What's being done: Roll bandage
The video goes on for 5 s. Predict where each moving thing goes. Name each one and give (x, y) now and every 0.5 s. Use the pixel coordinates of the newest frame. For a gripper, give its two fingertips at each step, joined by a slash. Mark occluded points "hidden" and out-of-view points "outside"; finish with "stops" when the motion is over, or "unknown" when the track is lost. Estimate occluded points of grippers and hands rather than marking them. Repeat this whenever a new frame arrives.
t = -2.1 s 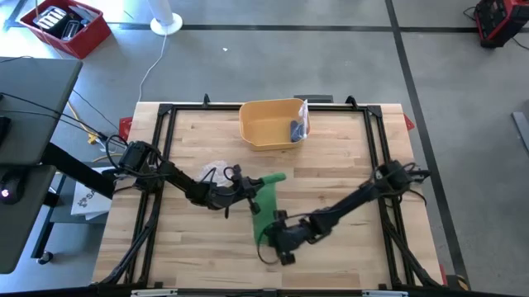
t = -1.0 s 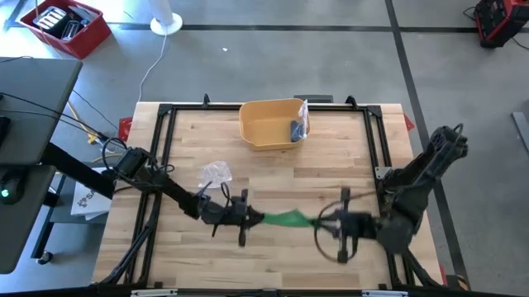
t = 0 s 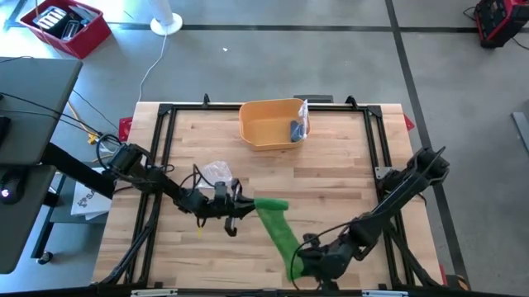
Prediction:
green bandage: (279, 233) (286, 237) (286, 221) (289, 219) (297, 230) (294, 224) (283, 239) (282, 244) (278, 253) (276, 255) (279, 246)
robot's left gripper: (261, 202)/(261, 203) (262, 188)/(262, 188) (266, 211)/(266, 211) (267, 205)/(267, 205) (275, 204)/(275, 205) (268, 243)/(268, 243) (262, 267)/(262, 267) (262, 264)/(262, 265) (262, 259)/(262, 260) (266, 250)/(266, 250) (268, 243)/(268, 244)
robot's right gripper: (303, 277)/(303, 277) outside (299, 219)/(299, 219) (311, 238)/(311, 238) (321, 275)/(321, 275) (319, 190)/(319, 190) (302, 188)/(302, 188) (294, 208)/(296, 202) (314, 214)/(317, 203) (298, 266)/(299, 253) (299, 269)/(302, 256)

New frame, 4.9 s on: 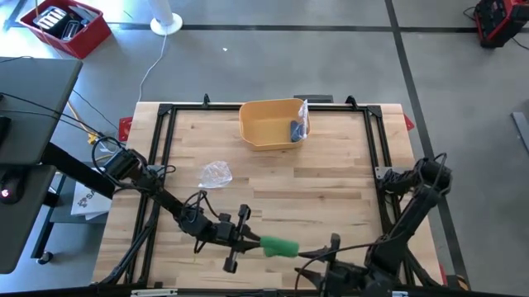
green bandage: (279, 247) (279, 243) (278, 244) (280, 242) (273, 255) (267, 266) (267, 266) (267, 266) (267, 266) (267, 266) (268, 250)
robot's left gripper: (267, 245)/(267, 245) (267, 241)/(267, 242) (267, 241)/(267, 242) (268, 241)/(267, 243) (268, 234)/(267, 243) (267, 228)/(267, 234) (237, 269)/(236, 271) (276, 239)/(276, 240) (271, 215)/(271, 215) (248, 225)/(248, 225) (248, 224)/(249, 224)
robot's right gripper: (296, 270)/(299, 257) (295, 261)/(299, 249) (290, 255)/(293, 245) (291, 249)/(292, 248) (313, 244)/(313, 244) (299, 246)/(299, 245) (290, 295)/(286, 286) (296, 273)/(295, 264) (275, 268)/(275, 259) (262, 252)/(264, 245) (262, 248)/(262, 247)

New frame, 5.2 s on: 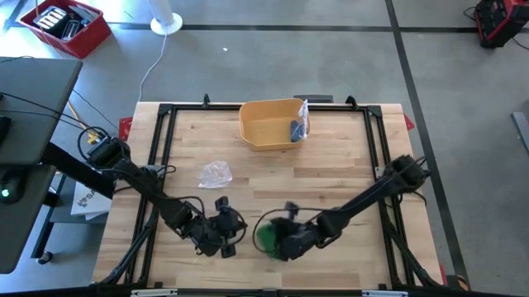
green bandage: (269, 239) (278, 237) (286, 227) (289, 223) (288, 223) (287, 219) (286, 219) (288, 217) (288, 215) (289, 217) (292, 225)
robot's left gripper: (247, 225)/(247, 226) (247, 224)/(247, 225) (248, 226)/(248, 226) (256, 242)/(256, 242) (268, 231)/(269, 235) (277, 231)/(276, 237) (270, 232)/(269, 238) (275, 223)/(274, 231) (272, 218)/(272, 226) (278, 220)/(277, 228) (281, 238)/(280, 246)
robot's right gripper: (267, 229)/(267, 229) (276, 231)/(276, 231) (282, 211)/(282, 208) (300, 207)/(303, 197) (301, 259)/(306, 250) (293, 248)/(298, 240) (297, 247)/(301, 241) (292, 244)/(296, 238) (293, 240)/(297, 234) (294, 234)/(295, 234) (306, 243)/(306, 243)

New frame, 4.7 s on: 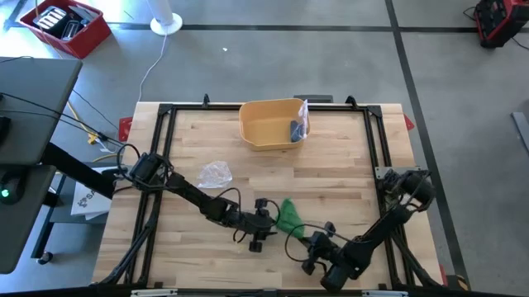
green bandage: (289, 219) (294, 229) (296, 221) (294, 222) (293, 223) (291, 224) (292, 224) (292, 224) (286, 217) (275, 200) (269, 193)
robot's left gripper: (278, 226)/(277, 234) (284, 235)/(283, 244) (273, 223)/(272, 232) (281, 219)/(281, 229) (281, 213)/(282, 222) (273, 227)/(273, 237) (279, 225)/(278, 237) (282, 217)/(282, 222) (282, 216)/(282, 216) (274, 201)/(274, 201) (274, 199)/(274, 199)
robot's right gripper: (298, 237)/(298, 237) (308, 245)/(308, 245) (311, 239)/(311, 239) (310, 241)/(310, 241) (310, 241)/(310, 241) (310, 242)/(310, 242) (310, 243)/(310, 243) (311, 244)/(311, 244) (311, 257)/(311, 257) (308, 249)/(308, 249) (305, 233)/(305, 233)

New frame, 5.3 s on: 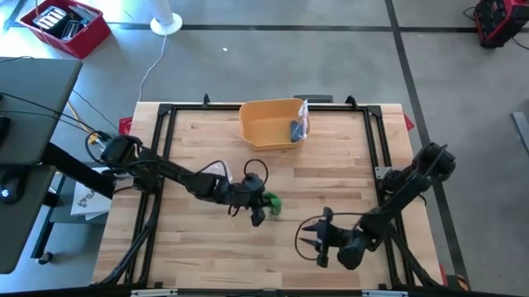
green bandage: (271, 203) (276, 214) (280, 216) (282, 218) (282, 224) (283, 230) (293, 234) (303, 238) (310, 241) stops
robot's left gripper: (274, 202)/(274, 202) (278, 214)/(278, 214) (279, 214)/(279, 214) (281, 213)/(281, 213) (283, 216)/(283, 216) (274, 214)/(274, 214) (267, 239)/(267, 239) (269, 229)/(266, 238) (281, 240)/(278, 251) (302, 240)/(300, 250) (313, 244)/(311, 254)
robot's right gripper: (300, 238)/(301, 230) (285, 244)/(287, 230) (285, 236)/(288, 222) (278, 228)/(282, 215) (275, 221)/(277, 213) (287, 252)/(287, 251) (306, 236)/(306, 234) (305, 232)/(305, 231) (304, 229)/(304, 228) stops

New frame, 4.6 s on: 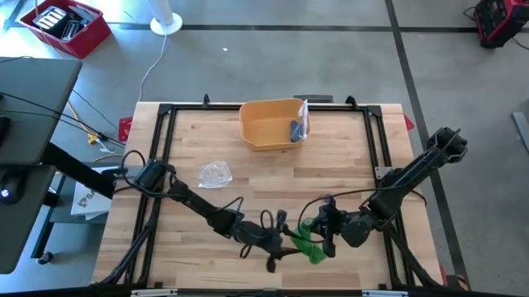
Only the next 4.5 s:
green bandage: (308, 243) (309, 238) (304, 243) (303, 235) (306, 214) (308, 205) (308, 209) (310, 209) (311, 208) (309, 216)
robot's left gripper: (304, 240)/(302, 251) (313, 245)/(312, 253) (302, 279)/(302, 280) (281, 264)/(281, 264) (271, 232)/(270, 235) (297, 252)/(295, 256) (305, 234)/(301, 244) (311, 228)/(307, 237) (315, 215)/(314, 224) (314, 215)/(313, 220)
robot's right gripper: (303, 228)/(303, 227) (303, 228)/(303, 226) (310, 216)/(310, 215) (311, 208)/(312, 207) (306, 195)/(306, 193) (309, 195)/(310, 193) (310, 197)/(311, 196) (310, 197)/(311, 196) (306, 201)/(306, 200) (301, 206)/(301, 204)

